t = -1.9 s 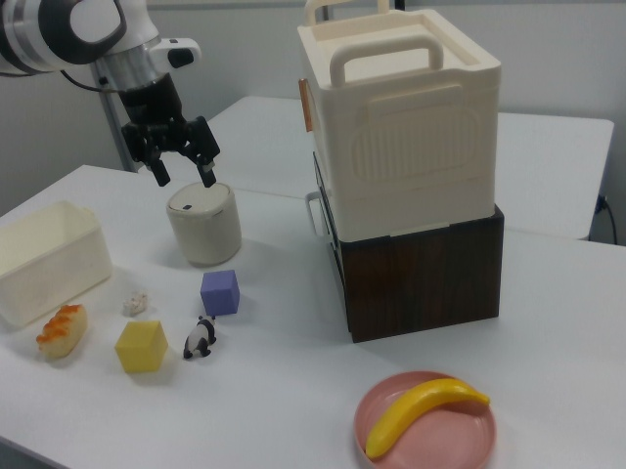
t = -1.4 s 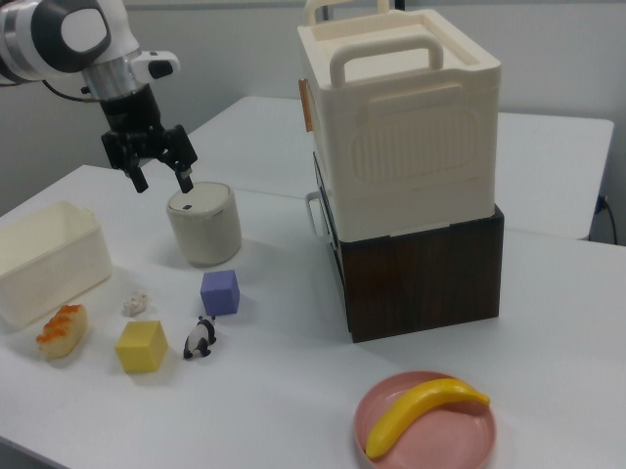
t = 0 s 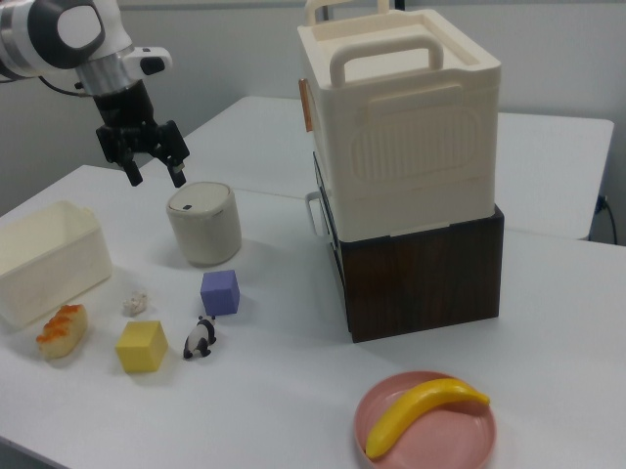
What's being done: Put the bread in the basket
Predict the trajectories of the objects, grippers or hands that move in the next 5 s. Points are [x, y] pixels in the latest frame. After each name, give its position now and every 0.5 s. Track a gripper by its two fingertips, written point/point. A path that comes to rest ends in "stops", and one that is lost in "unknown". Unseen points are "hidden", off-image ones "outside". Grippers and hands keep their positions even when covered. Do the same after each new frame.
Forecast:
gripper: [180, 185]/[141, 184] [178, 184]/[139, 182] [178, 182]/[139, 181] [178, 181]/[139, 180] [165, 179]/[124, 180] [134, 192]/[86, 201] [101, 213]/[50, 225] [71, 236]/[22, 252] [73, 268]/[24, 288] [75, 291]/[25, 313] [66, 298]/[15, 311]

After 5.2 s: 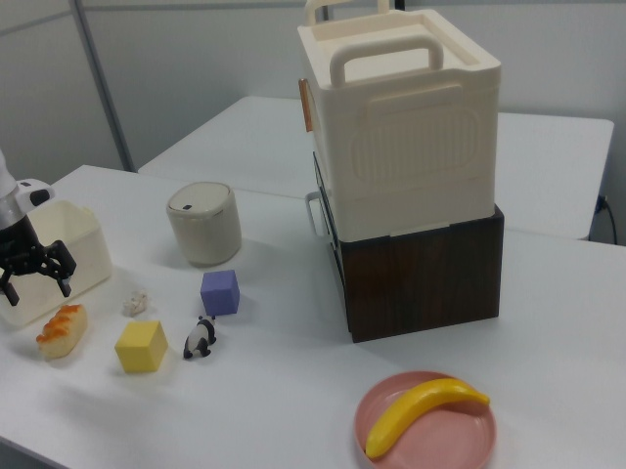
bread roll: [63, 331] [63, 331] [62, 331] [61, 331] [60, 332] [62, 333] [75, 319] [98, 284] [121, 250] [102, 212] [66, 207]
gripper: [66, 294]/[17, 303] [73, 306]/[25, 312] [83, 324]/[36, 331] [84, 323]/[36, 331] [84, 327]/[36, 335] [82, 333]/[39, 341] [68, 338]/[57, 340] [75, 325]/[70, 326] [125, 274]/[120, 274] [107, 213]/[102, 213] [53, 219]/[48, 220]

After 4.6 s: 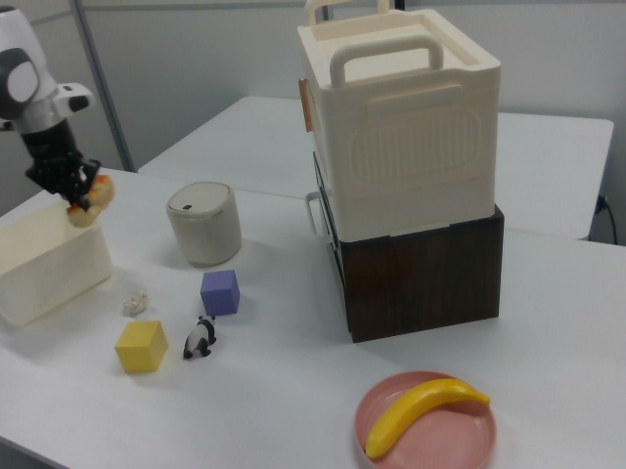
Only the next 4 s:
bread roll: [91, 200] [56, 210] [23, 219] hidden hidden hidden hidden hidden hidden
gripper: [87, 210]/[82, 210] [43, 223]/[38, 224] [17, 228]/[11, 229] [17, 226]/outside [33, 209]/outside [159, 185]/[116, 186] [220, 204]/[180, 201] [232, 213]/[192, 209] [224, 204]/[185, 201]

